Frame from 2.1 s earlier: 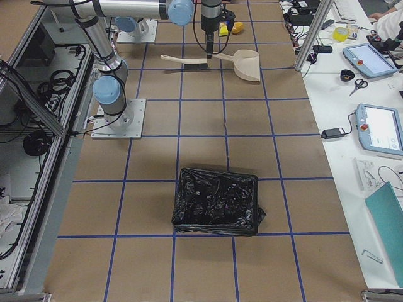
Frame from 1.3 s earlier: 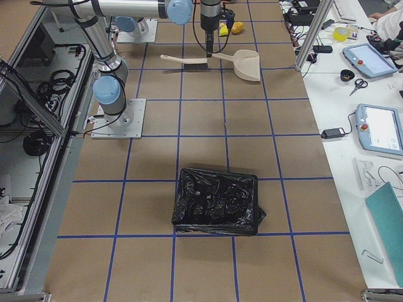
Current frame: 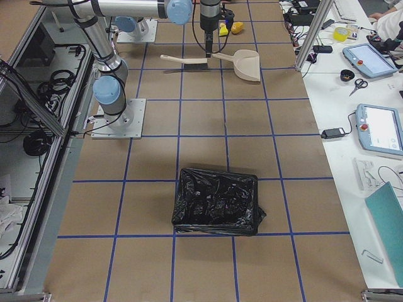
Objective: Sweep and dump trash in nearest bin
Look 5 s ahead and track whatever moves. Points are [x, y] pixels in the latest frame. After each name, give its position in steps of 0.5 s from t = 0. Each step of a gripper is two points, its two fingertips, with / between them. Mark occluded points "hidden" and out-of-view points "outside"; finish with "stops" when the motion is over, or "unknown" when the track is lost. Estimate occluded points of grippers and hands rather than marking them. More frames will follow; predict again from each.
robot's left gripper: outside outside outside/[211, 0] outside/[224, 5] [237, 12]/[236, 20] [236, 31]/[235, 39] [228, 47]/[227, 56] [223, 52]/[222, 60] [221, 53]/[221, 60] stops
robot's right gripper: [208, 44]/[208, 57] [208, 43]/[208, 56] [208, 42]/[208, 54] [202, 40]/[201, 52] [190, 41]/[189, 52] [178, 44]/[177, 54] [175, 48]/[175, 58] [173, 50]/[172, 60] [171, 54]/[170, 63] [170, 56]/[169, 64] [170, 59]/[169, 63]

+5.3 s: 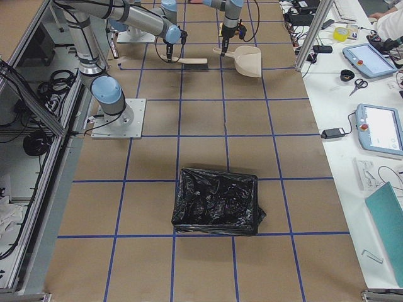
beige hand brush with dark bristles: [189, 62] [192, 59] [198, 52] [206, 44] [214, 36] [218, 35] [223, 35] [227, 35] [226, 34] stops
beige dustpan: [246, 60] [247, 45] [244, 31] [239, 19] [235, 8] [234, 9] stops
robot's left gripper: [222, 53]/[222, 56] [225, 36]/[224, 39] [223, 15]/[221, 17] outside outside outside outside outside outside stops
robot's right gripper: [170, 59]/[170, 62] [172, 58]/[171, 60] [177, 49]/[176, 52] [185, 41]/[184, 44] [195, 33]/[194, 36] [201, 32]/[201, 35] [207, 31]/[207, 34] stops

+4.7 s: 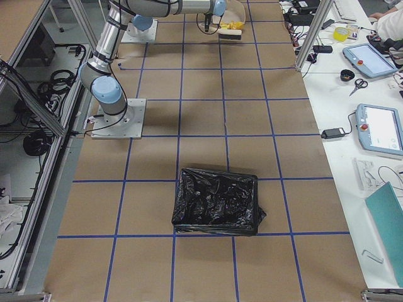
beige hand brush with dark bristles: [225, 33] [223, 31] [222, 28] [221, 25] [222, 21] [224, 17] [227, 13] [233, 14] [241, 19] [238, 20] [230, 19]
robot's right gripper: [207, 29]/[207, 32] [207, 28]/[206, 31] [206, 26]/[206, 28] [205, 20]/[204, 23] [203, 17]/[203, 20] [201, 11]/[201, 14] [207, 7]/[206, 11] [217, 9]/[217, 13] [224, 18]/[224, 21] [220, 23]/[220, 26] [209, 20]/[209, 23]

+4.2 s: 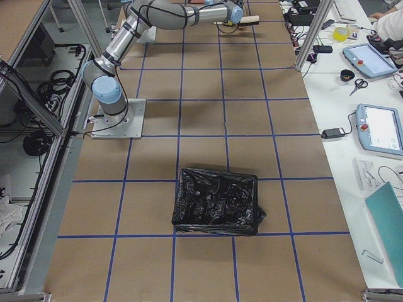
beige hand brush with dark bristles: [244, 21] [235, 20] [227, 19] [218, 18] [220, 24] [221, 31] [223, 38] [217, 47] [209, 56] [201, 64] [196, 60]
robot's right gripper: [224, 21]/[224, 25] [216, 22]/[216, 26] [205, 18]/[205, 21] [201, 16]/[201, 19] [209, 12]/[209, 16] [211, 18]/[211, 21] [205, 36]/[205, 39] [194, 51]/[195, 54] [188, 55]/[188, 58] [180, 60]/[180, 63] [175, 58]/[174, 61]

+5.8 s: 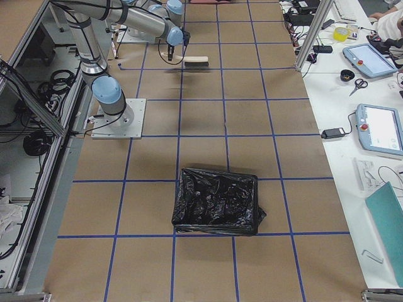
beige dustpan: hidden hidden hidden hidden hidden hidden hidden hidden hidden [262, 35] [257, 51]
robot's left gripper: outside outside outside outside outside outside outside outside [239, 9]/[238, 11] [239, 29]/[239, 32] [235, 42]/[235, 45]
robot's right gripper: [170, 58]/[170, 61] [169, 59]/[169, 62] [169, 60]/[169, 63] [169, 60]/[169, 63] [170, 60]/[169, 63] [171, 61]/[170, 64] [171, 62]/[171, 65] [172, 61]/[172, 65] [177, 51]/[176, 59] [184, 44]/[185, 54] [196, 42]/[197, 53]

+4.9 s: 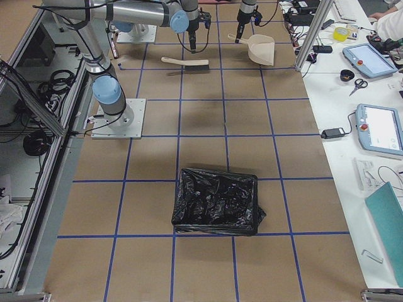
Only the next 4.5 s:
beige dustpan: [259, 48] [254, 57] [250, 60] [248, 62] [247, 64] stops
robot's left gripper: [236, 40]/[236, 43] [231, 48]/[230, 51] [226, 52]/[226, 55] [225, 53]/[225, 57] [223, 56]/[223, 59] [223, 57]/[223, 60] [225, 50]/[225, 59] [224, 28]/[225, 37] [209, 6]/[209, 14] [195, 1]/[196, 9]
robot's right gripper: [193, 42]/[193, 53] [208, 45]/[209, 57] [217, 41]/[218, 54] [220, 46]/[222, 59] [218, 49]/[219, 62] [216, 49]/[218, 62] stops

